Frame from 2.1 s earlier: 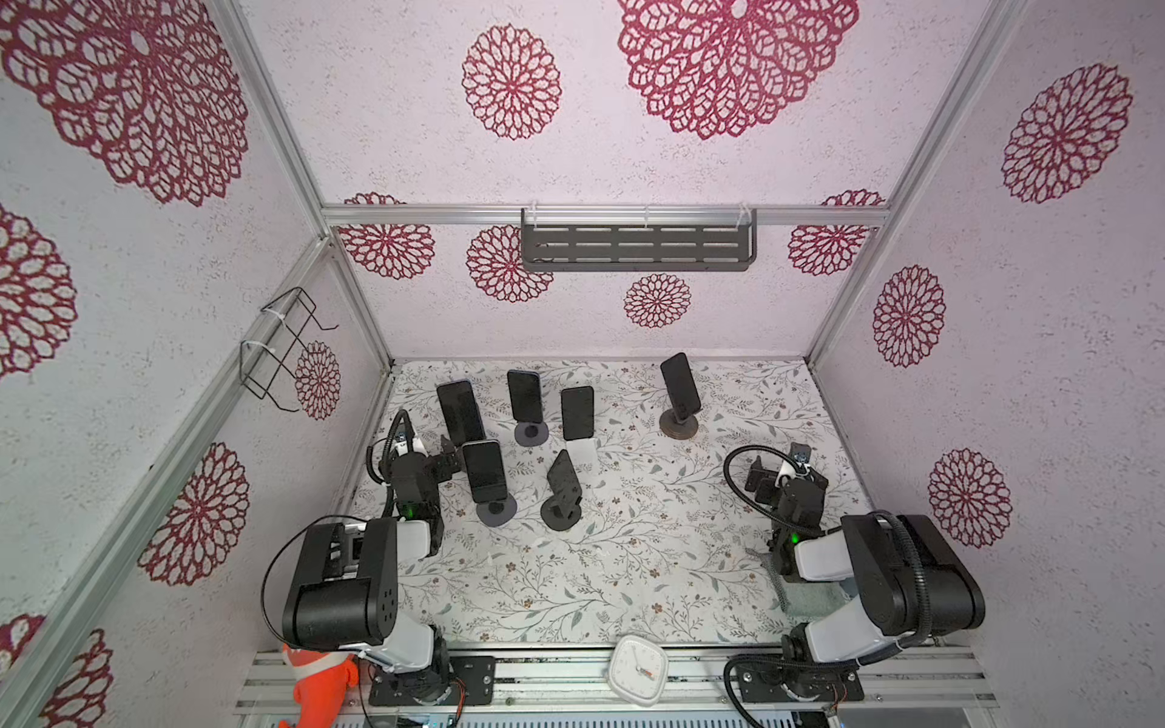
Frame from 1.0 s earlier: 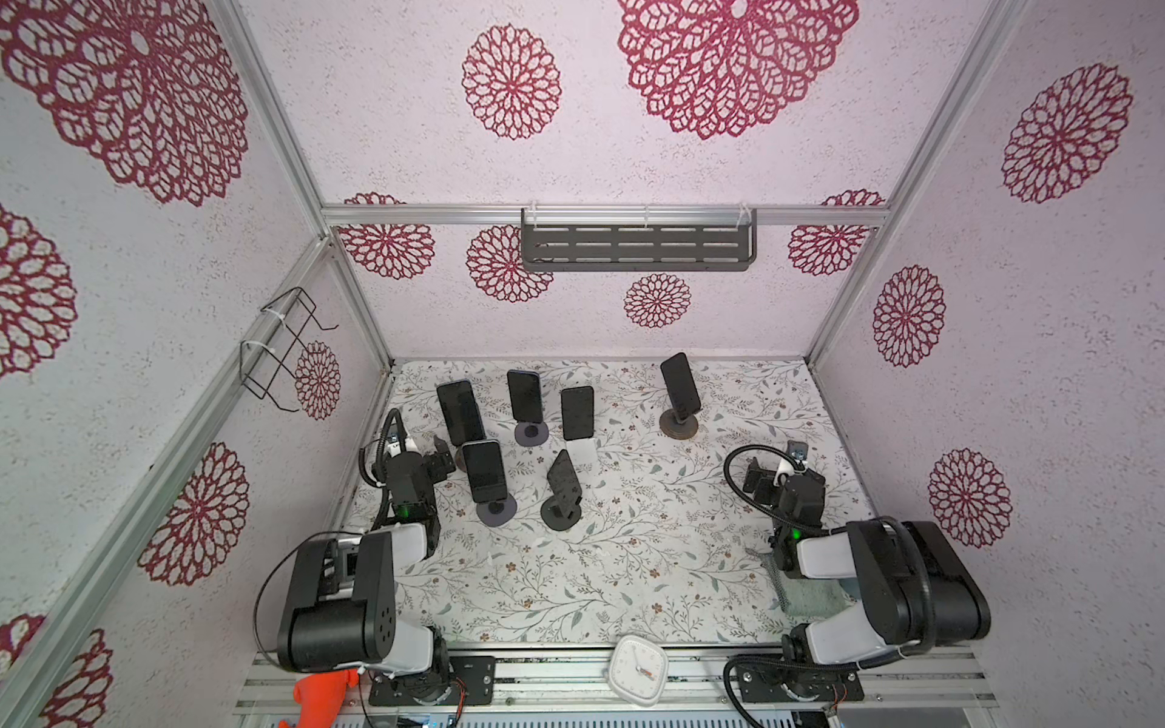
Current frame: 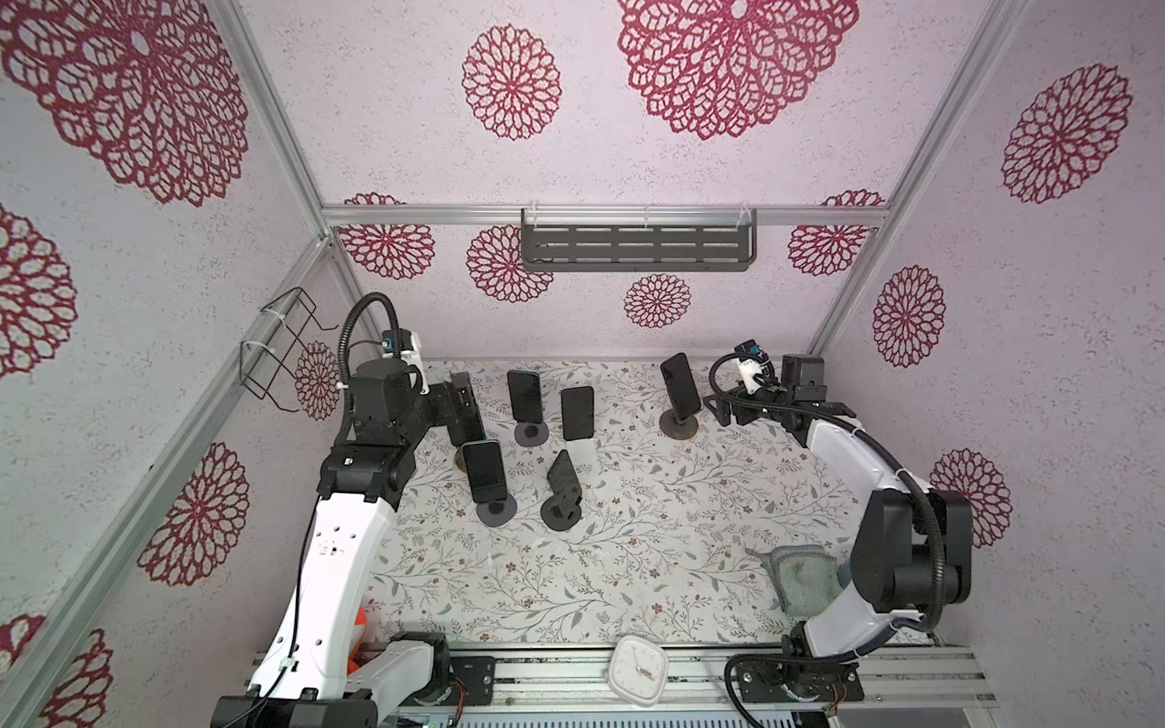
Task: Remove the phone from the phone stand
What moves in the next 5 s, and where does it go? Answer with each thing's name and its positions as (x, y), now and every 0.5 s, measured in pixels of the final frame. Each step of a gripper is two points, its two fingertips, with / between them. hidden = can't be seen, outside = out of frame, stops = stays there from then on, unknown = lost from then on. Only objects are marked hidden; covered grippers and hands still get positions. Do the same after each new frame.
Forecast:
black phone: (681, 384) (681, 384) (681, 384) (681, 384) (681, 384) (690, 377) (713, 412) (736, 447) (726, 468) stops
robot's left gripper: (414, 385)/(467, 377) (430, 412)/(479, 406) (426, 412)/(474, 404) stops
robot's right gripper: (705, 400)/(740, 384) (682, 381)/(713, 365) (664, 385)/(693, 368) (664, 383)/(692, 368) (666, 381)/(688, 369) (672, 372)/(696, 360) (699, 363)/(731, 357) (716, 425)/(753, 425) (706, 459)/(739, 460) stops

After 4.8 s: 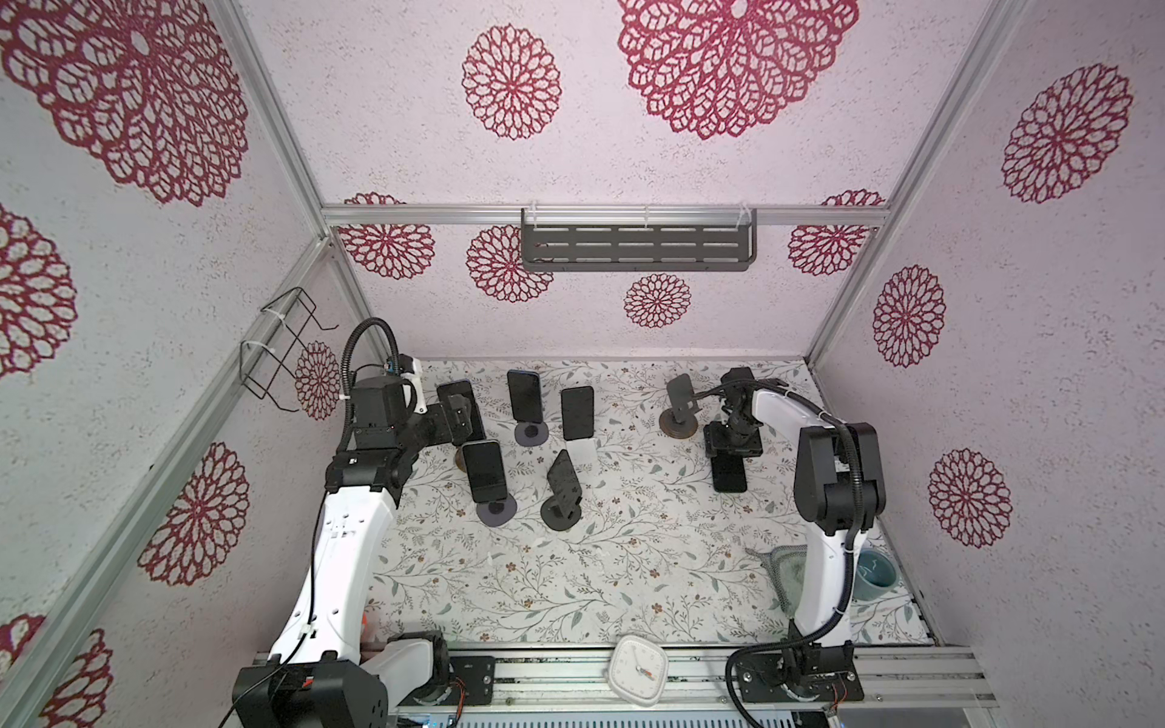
robot's left gripper: (421, 413)/(469, 403) (419, 413)/(467, 404) (419, 413)/(467, 404) (418, 415)/(468, 407) (506, 448)/(556, 461) (539, 471)/(568, 475) (547, 473)/(561, 474) (553, 474)/(559, 474) (557, 469)/(562, 469) (553, 446)/(558, 445) (560, 454)/(565, 453)
robot's right gripper: (710, 454)/(741, 455) (710, 455)/(741, 456) (709, 454)/(744, 455) (714, 435)/(757, 435) (704, 451)/(747, 453) (697, 466)/(739, 470) (698, 464)/(740, 468) (694, 470)/(734, 473) (666, 460)/(693, 448) (593, 458)/(618, 428) (570, 486)/(592, 448)

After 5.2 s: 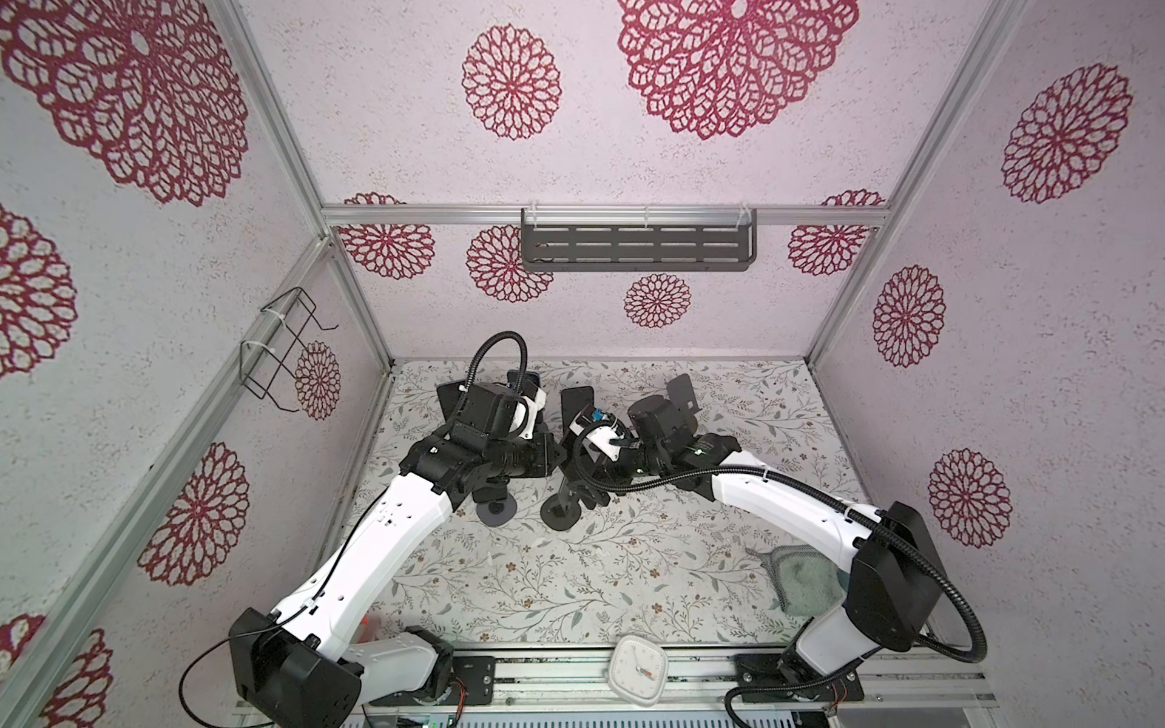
black phone: (579, 470) (579, 470) (595, 464) (660, 453) (700, 461) (698, 464) stops
robot's left gripper: (561, 455)/(566, 454) (560, 453)/(565, 453) (542, 448)/(574, 446) (508, 442)/(548, 440) (482, 434)/(525, 436) stops
robot's right gripper: (569, 486)/(590, 449) (567, 486)/(582, 460) (573, 477)/(591, 454) (647, 452)/(678, 446) (683, 459)/(716, 462) (684, 476)/(716, 477) (679, 469)/(710, 470) stops

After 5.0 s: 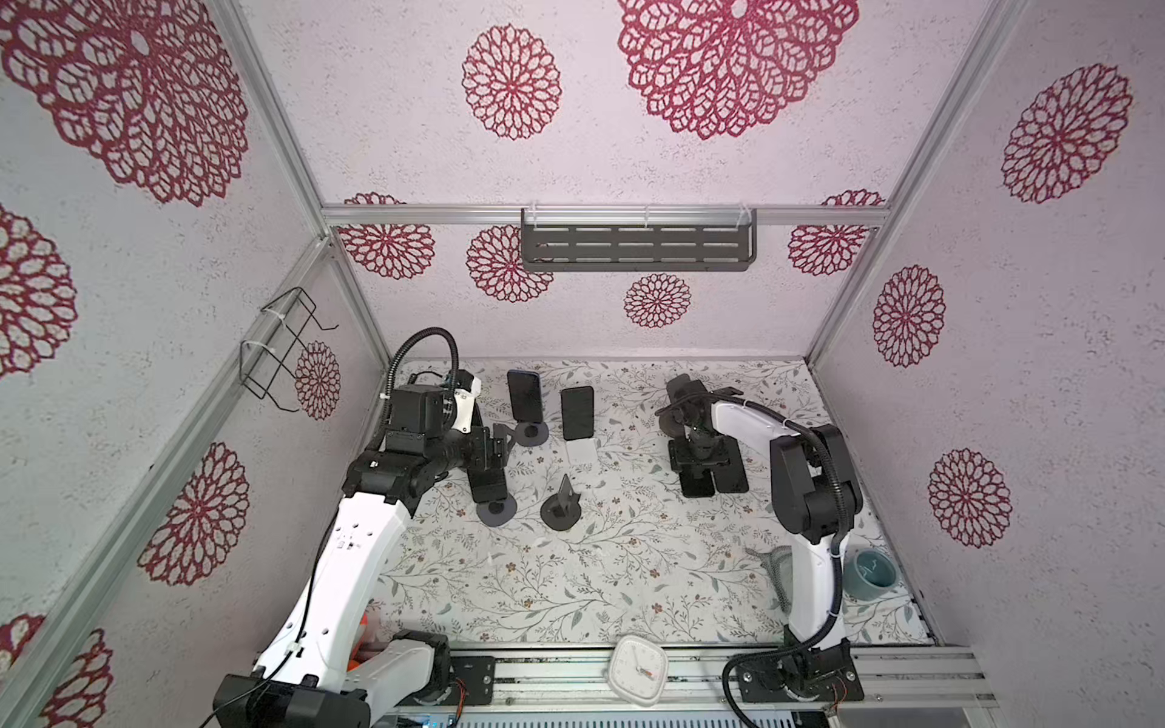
black phone: (484, 471) (484, 471) (484, 471) (484, 471) (484, 471) (484, 471) (484, 471) (484, 471) (484, 471) (483, 466) (492, 430)
robot's left gripper: (474, 433)/(516, 436) (472, 432)/(514, 435) (468, 435)/(509, 437) (468, 435)/(509, 437) (454, 434)/(503, 434) (455, 458)/(505, 459) (459, 457)/(508, 458) (460, 452)/(506, 453) (466, 452)/(503, 452) (463, 450)/(500, 450) (467, 409)/(505, 405)
robot's right gripper: (678, 470)/(712, 469) (674, 469)/(709, 467) (652, 467)/(675, 464) (660, 470)/(682, 468) (656, 466)/(689, 463) (655, 451)/(697, 453) (664, 448)/(705, 451) (666, 449)/(707, 452) (666, 450)/(707, 452) (663, 452)/(704, 453) (611, 443)/(638, 430)

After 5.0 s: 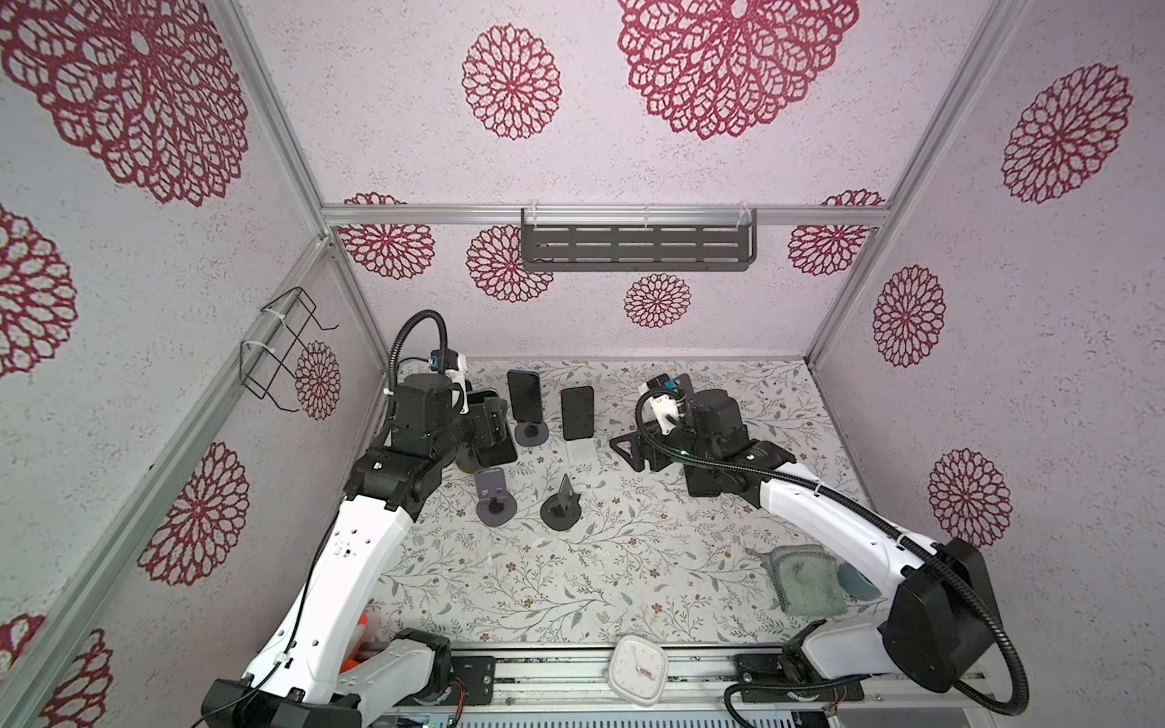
black phone: (492, 430) (527, 436) (533, 433) (581, 414) (584, 409) (574, 415) (584, 415) (613, 415) (654, 428) (661, 448) (666, 463)
robot's left gripper: (467, 409)/(505, 405) (512, 416)/(544, 411) (518, 412)/(554, 407) (536, 417)/(557, 414) (558, 412)/(573, 410) (571, 410)/(576, 409) (577, 409)/(579, 408) (603, 406)/(607, 405) (653, 422)/(657, 421) (660, 443)/(664, 442) (663, 458)/(667, 457)
robot's right gripper: (611, 443)/(638, 430) (548, 449)/(565, 434) (544, 447)/(547, 445) (595, 431)/(597, 430) (595, 425)/(596, 425) (583, 432)/(583, 431) (583, 424)/(590, 423) (660, 422)/(679, 421) (741, 450)/(770, 455) (751, 456)/(780, 463) (750, 456)/(779, 462)

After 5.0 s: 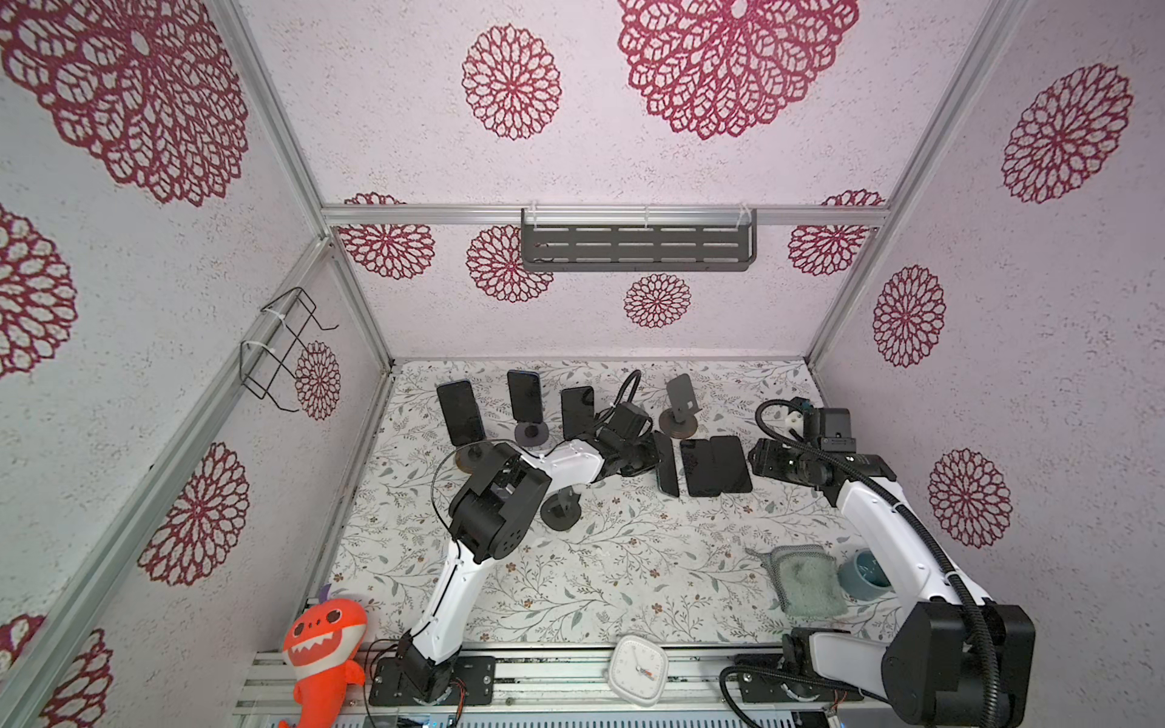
robot's left gripper: (664, 459)/(667, 457) (668, 461)/(671, 459) (670, 460)/(674, 458) (663, 466)/(676, 459) (657, 462)/(689, 451) (654, 460)/(690, 450) (647, 463)/(685, 457) (641, 461)/(682, 458) (623, 409)/(670, 411) (558, 374)/(605, 372) (558, 399)/(601, 398)

